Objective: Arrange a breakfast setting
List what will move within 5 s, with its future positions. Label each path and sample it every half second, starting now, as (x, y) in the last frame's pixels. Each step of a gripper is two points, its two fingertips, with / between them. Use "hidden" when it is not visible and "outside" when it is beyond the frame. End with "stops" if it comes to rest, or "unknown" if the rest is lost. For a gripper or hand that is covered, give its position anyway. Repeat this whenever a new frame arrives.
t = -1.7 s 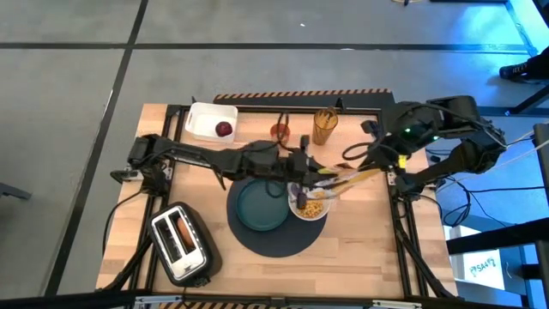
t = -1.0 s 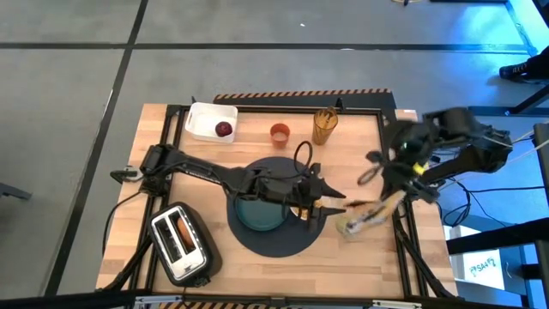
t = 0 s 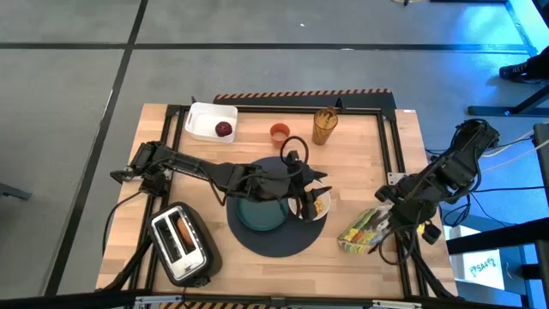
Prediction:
cereal bag: (373, 227) (379, 232) stops
robot's left gripper: (327, 175)/(331, 187) (330, 171)/(335, 182) (329, 169)/(334, 183) (290, 134)/(297, 145) (238, 124)/(244, 130) (213, 143)/(217, 146) (199, 196)/(205, 196) (180, 230)/(190, 229) (169, 227)/(187, 226) (176, 225)/(190, 224) (173, 227)/(184, 227)
robot's right gripper: (388, 229)/(388, 229) (388, 227)/(388, 227) (404, 241)/(394, 230) (385, 203)/(379, 185) (342, 152)/(347, 139) (326, 119)/(334, 112) (322, 94)/(329, 88) (326, 98)/(332, 90) (329, 104)/(334, 94) stops

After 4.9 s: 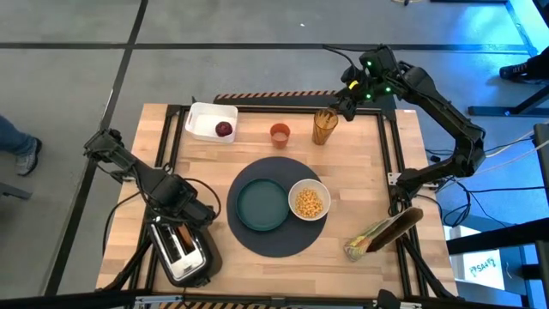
bagel half: (185, 233) (185, 234) (184, 235) (192, 224) (201, 210) (235, 190) (256, 190) (253, 199) stops
black and silver toaster: (184, 245) (184, 245) (184, 245) (188, 241) (194, 236) stops
robot's left gripper: (175, 226)/(185, 226) (171, 228)/(181, 228) (175, 229)/(183, 229) (177, 229)/(178, 229) (194, 203)/(195, 203) (226, 173)/(226, 173) (248, 183)/(248, 183) (243, 189)/(244, 190) (230, 190)/(235, 195) (229, 144)/(236, 149) (223, 126)/(229, 128)
robot's right gripper: (330, 106)/(335, 97) (330, 105)/(335, 96) (329, 105)/(335, 96) (329, 103)/(335, 94) (329, 103)/(335, 94) (330, 105)/(337, 98) (334, 111)/(341, 104) (337, 114)/(344, 108) (339, 117)/(347, 111) stops

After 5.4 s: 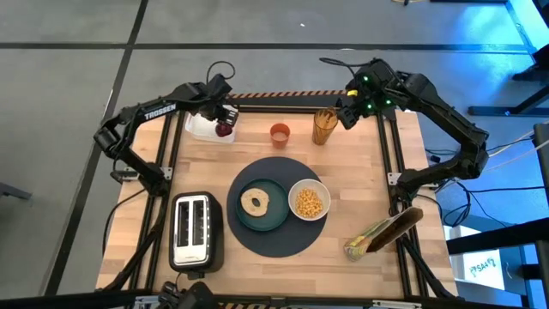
dark red apple: (224, 130) (224, 130) (223, 129) (220, 128) (218, 128) (217, 129) (226, 129) (242, 137) (257, 153) (269, 166) (276, 178)
robot's left gripper: (219, 117)/(225, 119) (221, 119)/(226, 122) (224, 126)/(229, 129) (221, 125)/(226, 128) (219, 123)/(221, 124) (218, 124)/(219, 125) (216, 119)/(217, 119) (242, 134)/(243, 135) (253, 149)/(253, 150) (271, 165)/(271, 165) (279, 169)/(279, 169)

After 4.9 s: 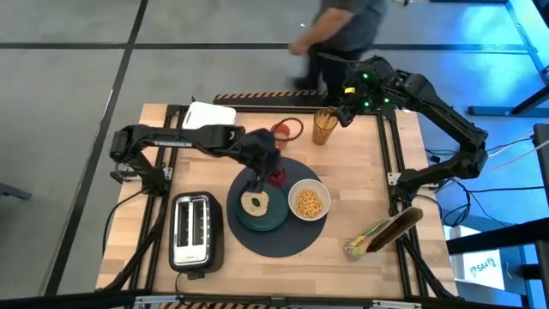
dark red apple: (276, 176) (274, 188) (271, 199) (271, 207) (275, 208) stops
robot's left gripper: (277, 172)/(277, 172) (277, 176)/(277, 177) (275, 195)/(275, 196) (280, 196)/(280, 200) (280, 154)/(282, 160) (278, 110)/(282, 114) (291, 91)/(295, 95) (269, 84)/(273, 89) (262, 86)/(267, 91) (266, 91)/(270, 96) (261, 99)/(265, 104)
robot's right gripper: (331, 113)/(339, 107) (335, 117)/(343, 110) (338, 122)/(346, 114) (341, 125)/(348, 117) (347, 122)/(355, 114) (355, 117)/(364, 111) (332, 102)/(342, 96) (330, 108)/(339, 100) (332, 109)/(337, 105) (331, 108)/(332, 107) (333, 108)/(333, 107)

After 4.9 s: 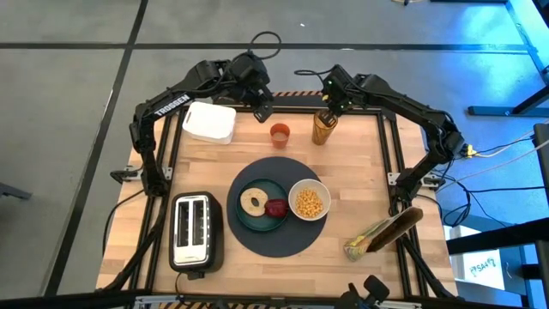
wooden-handled spoon: (325, 122) (326, 120) (320, 120) (313, 119) (298, 132) (297, 125) (293, 123) (286, 132) (276, 144) (244, 167) (237, 178)
robot's left gripper: (262, 98)/(266, 103) (262, 99)/(266, 104) (274, 100)/(278, 105) (301, 98)/(303, 104) (306, 117)/(308, 122) (301, 116)/(302, 119) (305, 120)/(306, 124) (298, 124)/(298, 124) (278, 146)/(278, 146) (250, 160)/(250, 160) (244, 171)/(245, 171)
robot's right gripper: (332, 108)/(333, 108) (339, 104)/(339, 104) (351, 83)/(351, 83) (334, 98)/(334, 98) (318, 103)/(318, 103) (318, 102)/(318, 102) (316, 100)/(316, 100) (311, 106)/(312, 105) (334, 104)/(337, 98) (350, 101)/(354, 95) (341, 100)/(345, 94)

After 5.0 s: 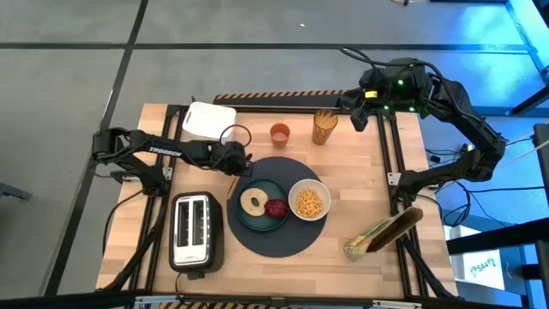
wooden-handled spoon: (237, 178) (237, 183) (237, 188) stops
small orange cup: (280, 136) (280, 136) (280, 136) (280, 136) (280, 136) (280, 136) (280, 136) (280, 136) (280, 136) (279, 137) (277, 156)
robot's left gripper: (244, 171)/(245, 171) (243, 180)/(243, 180) (242, 184)/(244, 184) (240, 186)/(247, 186) (239, 166)/(245, 167) (253, 130)/(256, 133) (266, 122)/(270, 126) (272, 111)/(278, 115) (273, 123)/(278, 128) (274, 126)/(275, 127) (273, 140)/(273, 140)
robot's right gripper: (341, 100)/(345, 94) (339, 96)/(343, 91) (338, 94)/(342, 88) (334, 90)/(338, 85) (315, 107)/(319, 101) (309, 116)/(313, 112) (307, 113)/(314, 107) (320, 114)/(329, 107) (328, 111)/(338, 104) (339, 101)/(349, 95) (340, 101)/(350, 94)

